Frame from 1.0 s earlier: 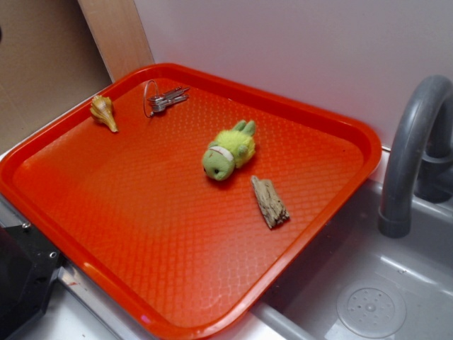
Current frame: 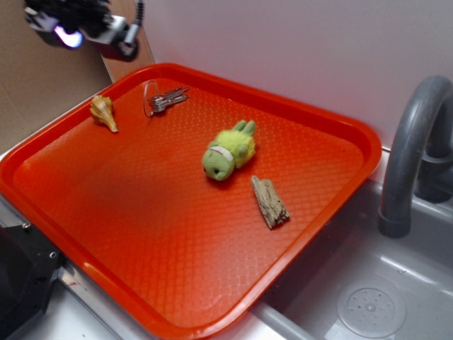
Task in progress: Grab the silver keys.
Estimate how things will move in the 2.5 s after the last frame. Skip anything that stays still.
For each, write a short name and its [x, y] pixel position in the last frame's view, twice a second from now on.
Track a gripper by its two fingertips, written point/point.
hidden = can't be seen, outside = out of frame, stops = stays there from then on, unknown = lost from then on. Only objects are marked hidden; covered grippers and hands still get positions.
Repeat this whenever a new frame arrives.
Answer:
silver keys on a wire ring: [165, 99] [165, 99] [165, 99] [164, 99] [155, 88] [130, 61]
robot's right gripper: [74, 43]/[119, 50] [112, 80]/[153, 73] [125, 96]/[160, 94] [136, 104]/[150, 104] [137, 102]/[148, 103] [102, 39]/[112, 40]

